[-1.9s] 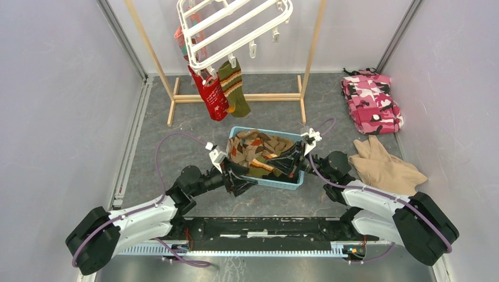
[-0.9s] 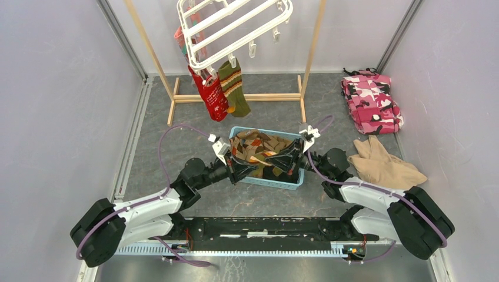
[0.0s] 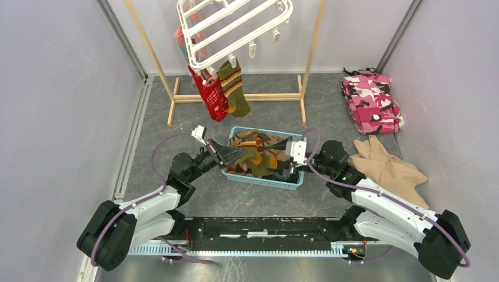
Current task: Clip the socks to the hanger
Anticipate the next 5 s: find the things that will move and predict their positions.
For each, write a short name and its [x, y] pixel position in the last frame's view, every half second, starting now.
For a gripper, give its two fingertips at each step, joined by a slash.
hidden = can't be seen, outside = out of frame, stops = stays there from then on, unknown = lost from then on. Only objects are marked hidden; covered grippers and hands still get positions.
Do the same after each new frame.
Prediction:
robot's left gripper: [246, 150]/[246, 150] [248, 149]/[248, 149] [248, 149]/[248, 148] [231, 151]/[236, 160] [235, 149]/[246, 166] [250, 142]/[258, 157] [258, 147]/[258, 147] [254, 145]/[254, 145] [249, 146]/[249, 146] stops
robot's right gripper: [262, 166]/[265, 147] [253, 160]/[256, 146] [255, 151]/[255, 151] [269, 138]/[269, 138] [263, 144]/[263, 144] [263, 145]/[263, 145] [263, 146]/[263, 146] [264, 145]/[266, 131] [263, 111]/[272, 85] [267, 72]/[273, 48] [260, 64]/[264, 42]

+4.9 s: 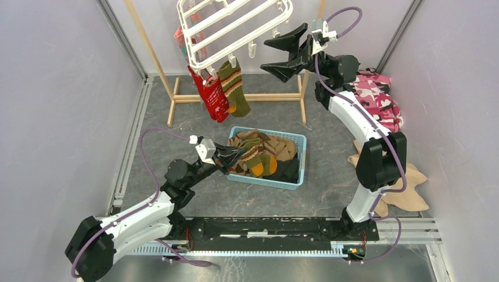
green striped sock: [257, 157] [257, 157] [257, 157] [257, 157] [257, 157] [257, 157] [257, 157] [257, 156] [256, 144] [253, 121] [251, 106]
robot's left gripper: [248, 147]/[248, 147] [249, 148]/[249, 148] [249, 148]/[249, 148] [249, 148]/[249, 148] [249, 148]/[249, 148] [249, 148]/[249, 148] [249, 147]/[249, 147] [249, 147]/[249, 147] [249, 130]/[249, 130] [247, 96]/[247, 96] [250, 80]/[250, 80]
robot's right gripper: [261, 65]/[265, 43] [256, 59]/[260, 39] [251, 56]/[255, 36] [251, 53]/[255, 34] [248, 52]/[251, 35] [246, 50]/[249, 34] [246, 51]/[248, 34] [246, 46]/[247, 39] stops

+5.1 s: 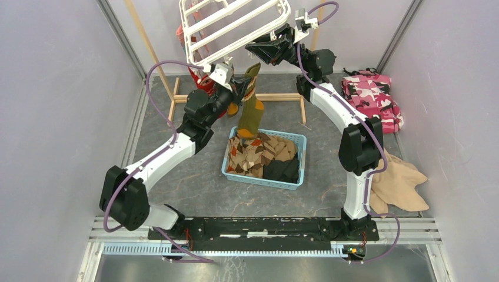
green striped sock: [250, 102] [250, 95] [250, 90] [253, 90] [253, 88] [254, 87] [254, 87] [252, 86] [250, 86] [252, 86] [255, 81]
robot's left gripper: [251, 77]/[251, 77] [251, 69]/[251, 69] [251, 65]/[251, 65] [253, 65]/[253, 65] [254, 63]/[254, 63] [253, 61]/[253, 61] [253, 60]/[253, 60] [251, 60]/[251, 60] [235, 62]/[241, 64] [215, 97]/[231, 107] [228, 145]/[236, 154]
robot's right gripper: [246, 45]/[247, 41] [246, 45]/[247, 41] [246, 45]/[247, 41] [246, 45]/[247, 41] [246, 45]/[247, 41] [246, 45]/[247, 41] [246, 46]/[247, 40] [247, 58]/[251, 42] [263, 78]/[270, 59] [276, 103]/[289, 84] [284, 141]/[296, 125]

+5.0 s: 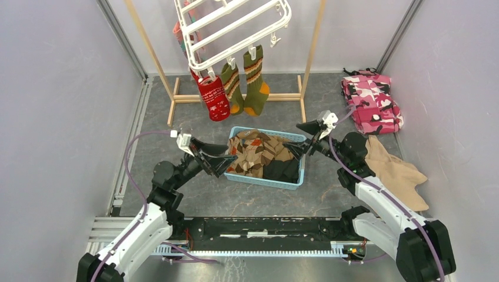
brown and cream striped sock: [274, 147] [274, 147] [274, 147] [272, 148] [265, 152] stops
robot's left gripper: [228, 146]/[236, 154] [225, 153]/[231, 157] [247, 153]/[258, 158] [248, 150]/[261, 156] [241, 142]/[256, 149] [236, 148]/[252, 154] [237, 154]/[251, 161] [234, 142]/[249, 146] [229, 143]/[240, 147] [235, 137]/[236, 137] [241, 133]/[241, 133]
robot's right gripper: [284, 141]/[296, 125] [280, 159]/[292, 143] [277, 158]/[291, 147] [272, 152]/[281, 146] [265, 156]/[274, 150] [274, 148]/[274, 148] [282, 142]/[282, 142] [283, 156]/[291, 150] [282, 153]/[295, 144] stops

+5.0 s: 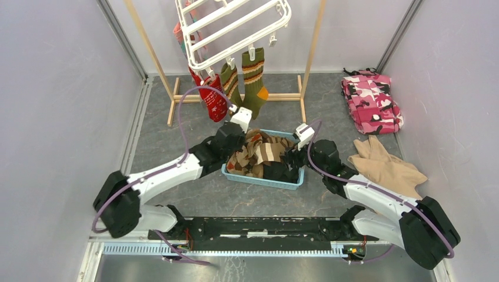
tan and orange argyle sock: [245, 151] [251, 145] [260, 141] [245, 141] [228, 140] [226, 140] [229, 143] [226, 142] stops
brown and cream striped sock: [268, 153] [267, 154] [266, 156] [262, 157] [256, 159] [256, 159] [260, 156] [259, 159] stops
tan and orange argyle sock: [257, 145] [254, 148] [251, 153] [249, 152] [248, 151] [247, 151] [246, 150] [245, 152] [248, 150] [247, 150] [253, 146]
robot's left gripper: [240, 134]/[240, 134] [253, 128]/[253, 128] [266, 121]/[266, 121] [239, 123]/[239, 123] [225, 121]/[225, 121] [222, 123]/[222, 123] [226, 125]/[226, 125] [222, 124]/[222, 124] stops
robot's right gripper: [280, 155]/[293, 145] [274, 156]/[287, 140] [270, 154]/[282, 135] [264, 158]/[277, 146] [243, 154]/[245, 152] [262, 147]/[264, 146] [274, 150]/[286, 140] [248, 155]/[260, 145] [266, 146]/[267, 145] [268, 148]/[275, 143] [254, 145]/[256, 144]

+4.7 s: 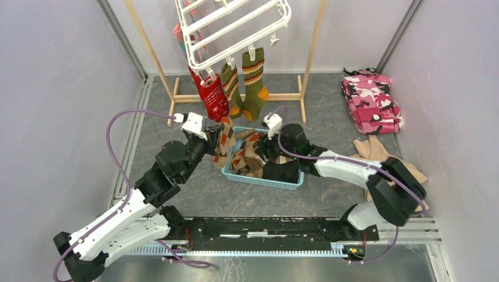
tan and orange argyle sock: [223, 142] [223, 142] [224, 143] [230, 144] [242, 147] [249, 148] [251, 148] [262, 149] [272, 150] [265, 154] [264, 155]
tan and orange argyle sock: [247, 150] [256, 144] [263, 144] [267, 145] [267, 145] [267, 145] [267, 145] [264, 144] [259, 143] stops
robot's left gripper: [220, 126]/[220, 126] [220, 126]/[220, 126] [222, 127]/[222, 127] [228, 129]/[228, 129] [245, 134]/[245, 134] [248, 135]/[248, 135] [247, 134]/[247, 134] [241, 131]/[253, 140] [236, 138]/[248, 161] [244, 135]/[253, 154] [254, 145]/[254, 145]
robot's right gripper: [256, 150]/[266, 142] [262, 142]/[262, 142] [286, 141]/[286, 141] [280, 150]/[292, 141] [264, 154]/[275, 134] [257, 157]/[267, 140] [262, 151]/[262, 151] [265, 150]/[265, 150] [271, 136]/[271, 136] [263, 142]/[263, 142] [262, 142]/[262, 142]

